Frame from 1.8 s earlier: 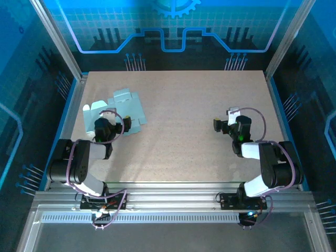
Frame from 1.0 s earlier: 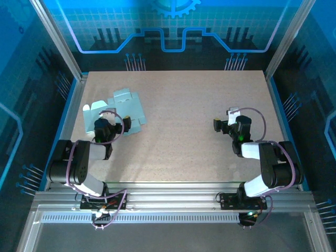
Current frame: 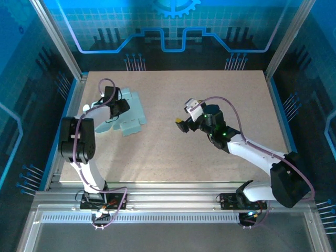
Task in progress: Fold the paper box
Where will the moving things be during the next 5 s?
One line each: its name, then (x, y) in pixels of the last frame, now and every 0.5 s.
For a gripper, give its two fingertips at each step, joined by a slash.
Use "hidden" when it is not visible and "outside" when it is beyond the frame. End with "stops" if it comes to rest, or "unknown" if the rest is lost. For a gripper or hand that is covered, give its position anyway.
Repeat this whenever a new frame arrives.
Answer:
light blue paper box: (117, 112) (127, 111) (146, 116) (165, 120) (177, 123) (178, 123) (179, 122) (180, 121) (181, 122) (182, 123) (178, 117)
robot's left gripper: (115, 111)/(125, 106) (129, 116)/(137, 111) (162, 120)/(170, 115) (179, 127)/(188, 122) (160, 115)/(167, 113) (155, 127)/(158, 127) (157, 125)/(160, 125) (157, 125)/(160, 124) (156, 127)/(161, 126) (145, 119)/(160, 116) (148, 101)/(160, 100)
robot's right gripper: (178, 118)/(193, 105) (179, 119)/(194, 106) (193, 113)/(209, 108) (204, 115)/(219, 115) (205, 118)/(217, 124) (199, 117)/(210, 125) (197, 117)/(205, 124) (199, 119)/(201, 121) (202, 121)/(202, 121) (206, 121)/(206, 121) (201, 113)/(201, 113)

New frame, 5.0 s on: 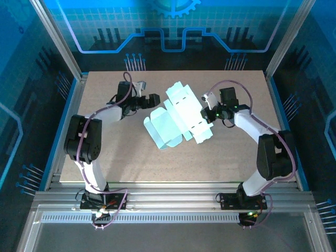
robot's left gripper: (148, 102)/(160, 100) (159, 100)/(163, 102) (161, 102)/(162, 103) (163, 105)/(163, 105) (171, 109)/(171, 109) (175, 111)/(175, 111) (171, 107)/(171, 107) (174, 111)/(174, 111) (167, 104)/(173, 112) (157, 91)/(169, 101) (166, 89)/(173, 100)
robot's right gripper: (201, 113)/(202, 113) (197, 113)/(198, 113) (198, 112)/(198, 112) (199, 111)/(200, 111) (201, 111)/(201, 111) (200, 111)/(200, 111) (200, 110)/(200, 110) (200, 111)/(200, 111) (199, 108)/(200, 108) (198, 107)/(198, 107) (195, 112)/(195, 111)

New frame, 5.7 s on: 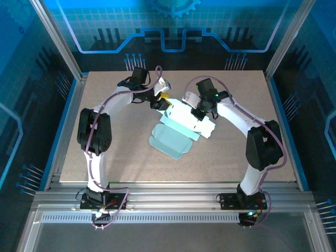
light blue paper box: (180, 127) (178, 124) (177, 124) (177, 125) (177, 124) (177, 123) (179, 122) (181, 120) stops
robot's left gripper: (169, 98)/(171, 105) (172, 99)/(173, 105) (175, 97)/(176, 102) (173, 99)/(175, 104) (163, 95)/(167, 99) (173, 98)/(174, 100) (174, 101)/(176, 105) (155, 94)/(161, 99) (152, 94)/(164, 100) (140, 91)/(154, 92) (134, 92)/(148, 90)
robot's right gripper: (194, 111)/(194, 111) (193, 109)/(193, 109) (192, 110)/(192, 109) (192, 111)/(192, 110) (191, 110)/(192, 110) (191, 110)/(191, 109) (191, 109)/(192, 108) (196, 108)/(196, 108) (200, 108)/(200, 107) (201, 103)/(201, 103) (191, 105)/(191, 105)

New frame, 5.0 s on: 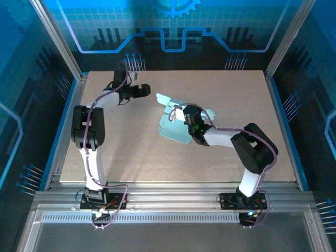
light blue paper box: (183, 119) (178, 124) (177, 132) (179, 140) (180, 146) (181, 147) (180, 148) (179, 146) (179, 146) (177, 146) (177, 145)
robot's left gripper: (134, 92)/(148, 90) (131, 104)/(145, 101) (129, 113)/(143, 108) (131, 115)/(144, 109) (140, 122)/(152, 120) (146, 135)/(156, 135) (148, 135)/(156, 135) (152, 138)/(158, 138) (156, 138)/(162, 140) (153, 137)/(161, 140) (150, 137)/(159, 140)
robot's right gripper: (191, 105)/(191, 105) (186, 109)/(186, 109) (186, 119)/(186, 118) (184, 123)/(184, 123) (186, 127)/(186, 127) (187, 127)/(187, 126) (184, 127)/(184, 127) stops

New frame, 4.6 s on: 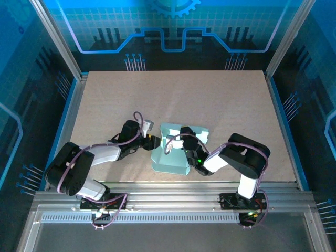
robot's left gripper: (153, 137)/(160, 140) (150, 137)/(158, 141) (152, 137)/(159, 141) (154, 133)/(160, 136) (156, 133)/(160, 135) (155, 134)/(161, 137) (157, 134)/(161, 137) (159, 134)/(162, 136) (160, 132)/(163, 134) (160, 132)/(163, 133) (161, 131)/(162, 131)

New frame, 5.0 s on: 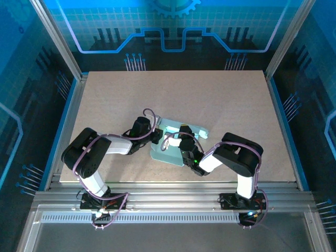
light blue paper box: (175, 140) (174, 141) (175, 140) (178, 138) (180, 137) (182, 134) (181, 132) (180, 130) (178, 128) (177, 125) (175, 124)
robot's left gripper: (161, 131)/(162, 131) (161, 131)/(161, 131) (162, 129)/(162, 129) (164, 128)/(164, 128) (171, 127)/(171, 127) (172, 124)/(172, 124) (170, 121)/(170, 121) (168, 121)/(168, 121) (168, 120)/(168, 120) (166, 118)/(166, 118) (161, 114)/(161, 114)
robot's right gripper: (183, 125)/(183, 125) (180, 126)/(181, 126) (178, 132)/(182, 122) (189, 116)/(202, 104) (205, 93)/(213, 96) (186, 107)/(188, 109) (181, 114)/(183, 116) (187, 109)/(190, 112) (185, 113)/(187, 115) (203, 102)/(210, 106) (212, 103)/(222, 105)

